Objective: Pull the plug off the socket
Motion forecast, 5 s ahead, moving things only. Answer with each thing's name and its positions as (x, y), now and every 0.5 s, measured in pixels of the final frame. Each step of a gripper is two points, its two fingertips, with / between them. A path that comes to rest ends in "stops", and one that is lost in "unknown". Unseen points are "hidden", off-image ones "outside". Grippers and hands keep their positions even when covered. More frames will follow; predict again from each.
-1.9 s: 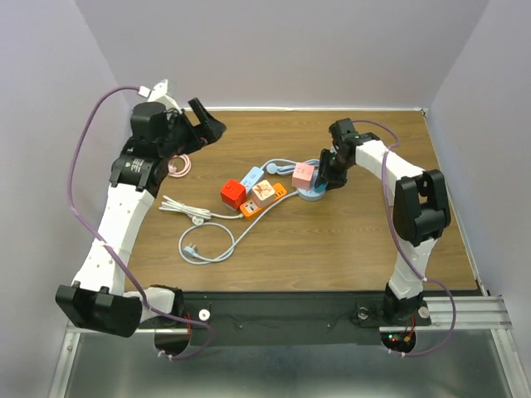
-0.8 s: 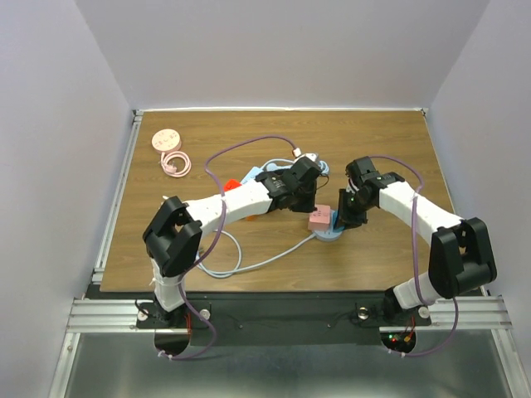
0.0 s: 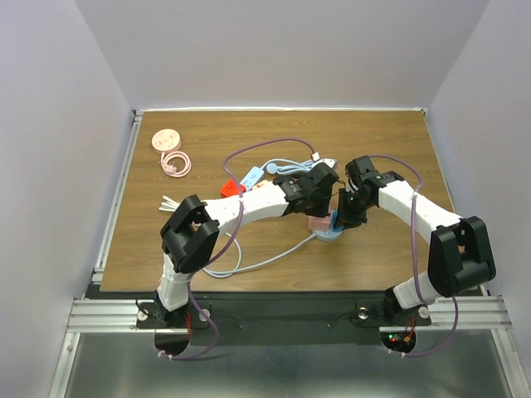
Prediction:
round blue socket: (328, 230) (333, 225) (338, 224) (338, 224) (338, 224) (338, 224) (338, 224) (337, 224) (334, 223) (330, 222) (329, 223)
flat blue plug: (337, 221) (340, 193) (374, 185) (384, 194) (378, 193) hidden hidden hidden hidden (376, 211) hidden
robot's left gripper: (325, 214)/(325, 214) (329, 213)/(329, 213) (335, 212)/(335, 212) (329, 216)/(329, 216) (330, 196)/(335, 197) (319, 200)/(333, 202) (320, 209)/(341, 214) (316, 214)/(339, 220) (318, 220)/(337, 226) (316, 217)/(335, 223) (310, 215)/(329, 222)
robot's right gripper: (334, 227)/(339, 228) (335, 201)/(340, 202) (371, 189)/(376, 190) (380, 194)/(391, 199) (368, 186)/(386, 196) (347, 218)/(347, 218) (344, 227)/(344, 227) stops

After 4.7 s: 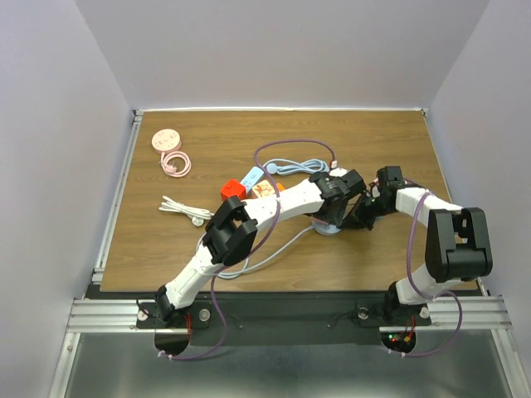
round blue socket: (327, 221) (330, 224) (332, 226) (335, 228) (333, 230) (329, 225) (329, 214) (345, 197) (338, 207) (335, 210) (334, 210)
pink cube plug: (322, 211) (323, 215) (324, 218) (326, 219) (325, 220) (321, 216) (320, 207) (333, 192) hidden hidden hidden
robot's left gripper: (311, 215)/(330, 222) (309, 219)/(328, 224) (313, 222)/(332, 227) (316, 223)/(335, 228) (315, 224)/(334, 230) (311, 223)/(331, 228) (310, 218)/(330, 223) (323, 193)/(345, 194) (314, 208)/(335, 211) (309, 215)/(329, 218) (235, 136)/(255, 131)
robot's right gripper: (340, 228)/(340, 228) (344, 227)/(344, 227) (349, 217)/(349, 217) (346, 219)/(346, 219) (336, 233)/(336, 233) (331, 234)/(331, 234) (328, 233)/(328, 233) (337, 238)/(337, 238) (359, 233)/(359, 233) (358, 214)/(358, 214) (350, 209)/(350, 209)

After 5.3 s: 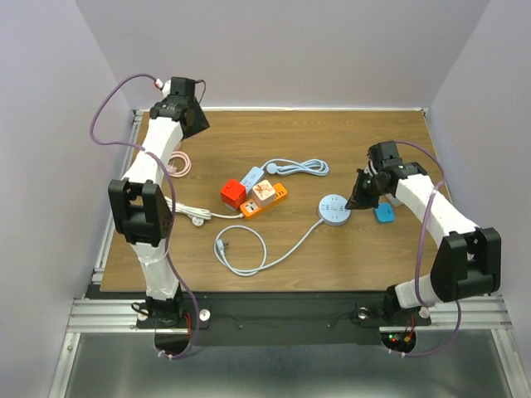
round blue socket: (334, 210) (334, 210) (334, 210) (334, 210) (334, 210) (332, 208) (323, 203) (314, 198) (265, 174) (137, 111) hidden
pink cube plug: hidden hidden hidden (361, 184) (368, 190) (360, 195) stops
robot's left gripper: (185, 137)/(202, 129) (214, 146)/(232, 141) (349, 172)/(366, 173) (356, 190)/(374, 186) (331, 171)/(356, 172) (313, 209)/(337, 221) (299, 225)/(319, 239) (306, 246)/(306, 246) (264, 159)/(264, 159) (134, 101)/(134, 101) (142, 104)/(143, 104)
robot's right gripper: (345, 207)/(345, 207) (355, 201)/(355, 201) (405, 172)/(405, 172) (399, 181)/(399, 182) (390, 189)/(393, 192) (383, 194)/(387, 198) (382, 195)/(386, 198) (381, 197)/(385, 200) (379, 197)/(383, 200) (375, 197)/(379, 200) (374, 197)/(377, 200)

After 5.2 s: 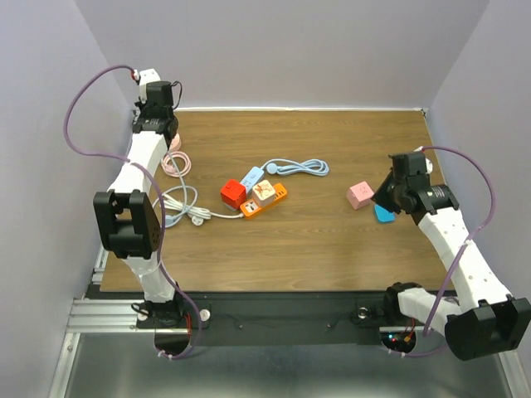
round blue socket: hidden (158, 111) (179, 129) (184, 129) (184, 129) (184, 129) (184, 129) (185, 129) (190, 131) (193, 135) (193, 135)
orange power strip: (264, 201) (264, 201) (264, 201) (264, 201) (264, 201) (264, 201) (264, 201) (270, 203) (298, 227) (306, 235) (308, 235)
beige cube plug: (263, 193) (263, 193) (263, 193) (263, 193) (263, 193) (263, 193) (264, 193) (270, 195) (299, 218) (309, 227) (310, 227)
robot's left gripper: (153, 120)/(154, 120) (154, 107)/(155, 106) (175, 140)/(180, 138) (169, 124)/(188, 116) (231, 153)/(246, 150) (227, 163)/(232, 162) (226, 172)/(231, 170) (233, 172)/(235, 172) (283, 201)/(283, 201) (295, 218)/(295, 218) (290, 229)/(290, 229)
robot's right gripper: (375, 196)/(378, 199) (373, 198)/(376, 200) (363, 200)/(366, 202) (352, 201)/(356, 203) (306, 191)/(326, 194) (261, 194)/(285, 185) (256, 198)/(279, 187) (262, 198)/(278, 191) (294, 223)/(312, 220) (300, 227)/(319, 228) (302, 227)/(321, 228)

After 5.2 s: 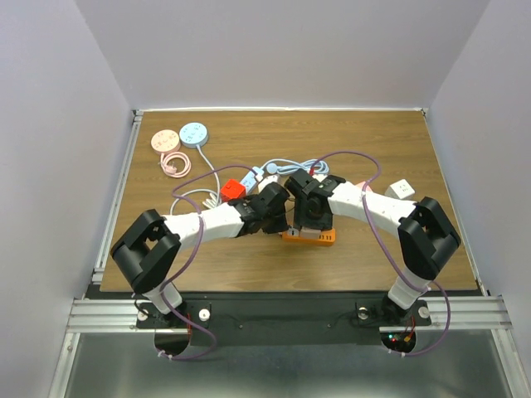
orange power strip: (309, 235) (309, 235) (313, 233) (318, 229) stops
beige cube plug: (311, 227) (312, 227) (315, 222) (322, 206) (367, 208) (376, 219) (365, 218) (359, 218) stops
robot's left gripper: (287, 227)/(287, 227) (291, 232)/(291, 232) (298, 232)/(298, 232) (302, 227)/(302, 227) (300, 227)/(300, 227) (298, 219)/(298, 219) (296, 209)/(315, 211) (275, 221)/(298, 212) (269, 230)/(286, 213) (272, 233)/(285, 218) (283, 230)/(287, 226)
robot's right gripper: (302, 227)/(321, 228) (302, 227)/(321, 228) (304, 225)/(323, 226) (314, 205)/(333, 208) (356, 214)/(375, 219) (374, 215)/(395, 223) (375, 171)/(403, 186) (366, 186)/(394, 199) (363, 187)/(391, 200) stops

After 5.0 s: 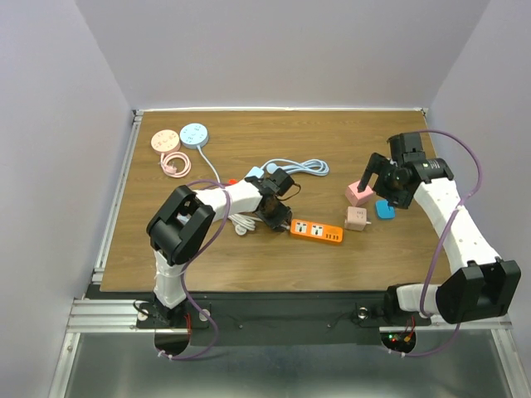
orange power strip: (317, 231) (313, 236) (308, 242) (238, 170) (182, 134) (170, 149) (175, 160) (179, 173) (182, 186) stops
red cube plug: (233, 193) hidden hidden hidden (233, 193) (233, 193) (233, 193) (233, 193) (233, 193) (235, 197) (245, 204)
robot's left gripper: (282, 230)/(288, 225) (279, 240)/(279, 240) (277, 218)/(277, 218) (217, 130)/(217, 130) (143, 119)/(143, 119) (143, 142)/(143, 142) (143, 156)/(150, 138) (143, 165)/(154, 141) (150, 185)/(161, 161) (153, 196)/(165, 172) (164, 199)/(175, 178)
robot's right gripper: (362, 189)/(390, 202) (362, 188)/(390, 201) (360, 188)/(388, 201) (358, 188)/(385, 200) (357, 192)/(384, 204) (335, 195)/(361, 203) (278, 177)/(304, 181) (234, 179)/(260, 182) (225, 181)/(251, 186) (222, 190)/(247, 196) (244, 209)/(263, 208)

